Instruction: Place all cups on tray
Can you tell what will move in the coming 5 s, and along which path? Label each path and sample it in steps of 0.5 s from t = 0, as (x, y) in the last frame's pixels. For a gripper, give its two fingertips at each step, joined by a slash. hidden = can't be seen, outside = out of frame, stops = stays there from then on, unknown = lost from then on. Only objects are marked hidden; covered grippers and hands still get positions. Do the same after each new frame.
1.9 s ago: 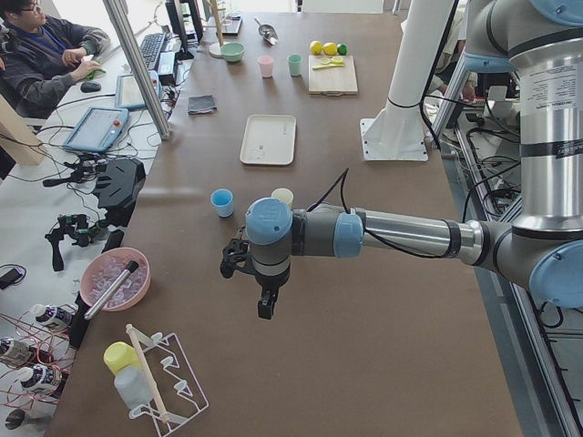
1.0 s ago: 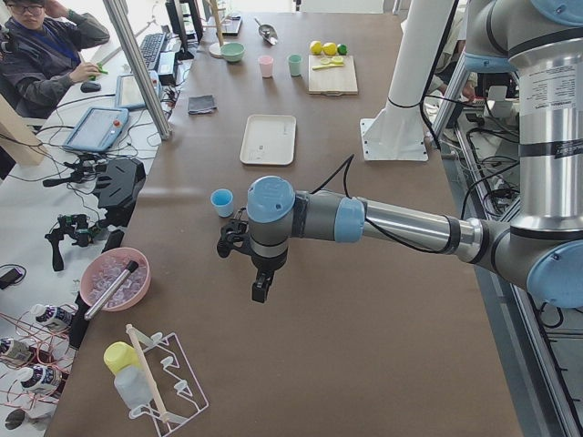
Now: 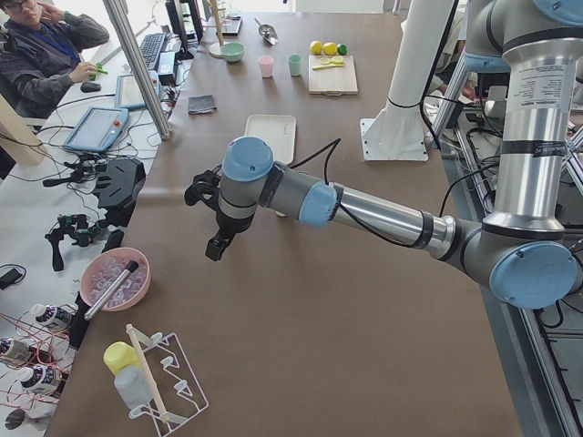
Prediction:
cream cup: (282, 201) (282, 201) (282, 201) (282, 201) (282, 201) (282, 195) (282, 176) (282, 158) (281, 146) stops
robot's left gripper: (217, 257)/(238, 231) (225, 226)/(243, 201) (247, 211)/(257, 188) (263, 213)/(271, 193) (269, 219)/(277, 200) (275, 214)/(280, 203) (273, 192)/(273, 191) (273, 158)/(273, 157) (276, 153)/(276, 153) (273, 154)/(277, 145) (253, 163)/(263, 147)
robot's right gripper: (284, 6)/outside (277, 8)/outside (273, 21)/(274, 14) (274, 27)/(275, 19) (274, 27)/(275, 19) (274, 27)/(275, 19) (274, 27)/(275, 19) (274, 27)/(275, 20) (274, 28)/(275, 20) (274, 29)/(275, 21) (264, 43)/(264, 35)

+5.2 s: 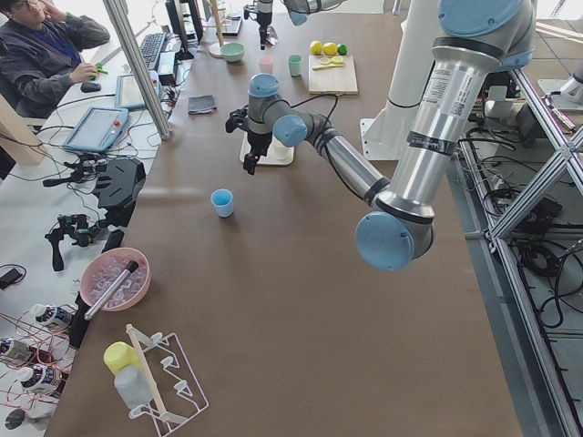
pink cup: (266, 66) (266, 66) (266, 66) hidden hidden hidden hidden hidden hidden hidden (258, 117)
robot's left gripper: (251, 173)/(263, 157) (250, 181)/(263, 164) (250, 181)/(262, 164) (250, 182)/(262, 165) (250, 183)/(262, 166) (250, 183)/(262, 166) (250, 183)/(263, 166) (248, 186)/(261, 169) (226, 199)/(238, 182) (199, 210)/(209, 191) (200, 212)/(210, 193)
robot's right gripper: (262, 51)/(263, 42) (266, 64)/(266, 55) (268, 66)/(268, 61) (260, 67)/(260, 67) (257, 86)/(258, 86) (261, 108)/(261, 107) (256, 112)/(259, 109) (250, 98)/(258, 88) (261, 61)/(266, 51) (273, 41)/(276, 32) (275, 39)/(278, 30)

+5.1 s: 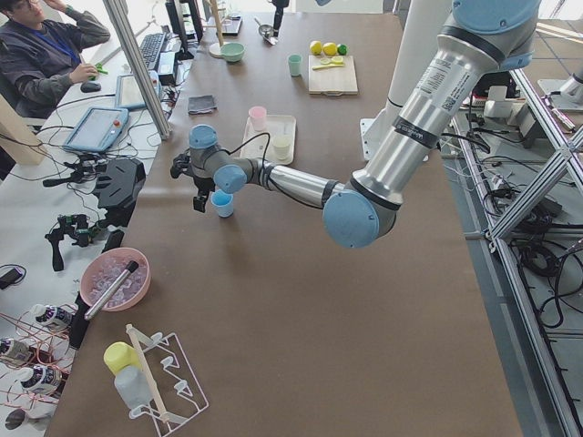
blue cup: (222, 202) (222, 202) (223, 202) (232, 183) (245, 154) (252, 143) stops
robot's left gripper: (201, 212)/(211, 193) (214, 215)/(224, 197) (221, 212)/(224, 207) (221, 190)/(221, 190) (242, 158)/(242, 157) (254, 151)/(254, 151) (252, 152)/(254, 147) (234, 160)/(243, 143) (225, 182)/(239, 164) stops
robot's right gripper: (275, 39)/(278, 29) (275, 39)/(278, 30) (275, 39)/(278, 30) (276, 40)/(278, 30) (279, 37)/(280, 27) (282, 34)/(281, 24) (282, 36)/(281, 26) (287, 37)/(287, 27) (289, 49)/(289, 40) (291, 60)/(291, 52) (294, 64)/(294, 58)

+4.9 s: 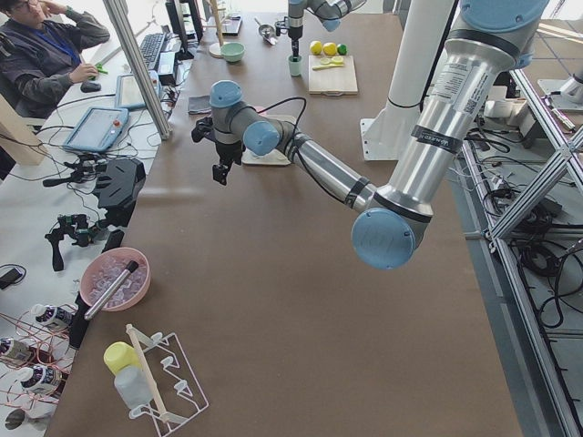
green cup: (295, 65) (291, 74) (284, 87) (280, 99) (280, 106) (280, 114) stops
robot's left gripper: (224, 184)/(238, 166) (223, 185)/(237, 166) (224, 185)/(238, 167) (224, 185)/(237, 167) (224, 185)/(238, 167) (225, 187)/(238, 169) (223, 210)/(237, 190) (247, 269)/(257, 240) (263, 306)/(272, 273) (281, 326)/(288, 293) (281, 322)/(288, 289)
robot's right gripper: (294, 64)/(293, 57) (293, 64)/(293, 64) (282, 75)/(282, 75) (281, 102)/(281, 101) (281, 112)/(281, 111) (266, 100)/(271, 92) (257, 62)/(260, 53) (270, 23)/(268, 14) (290, 9)/(289, 0) (295, 9)/(294, 0) (296, 10)/(295, 1)

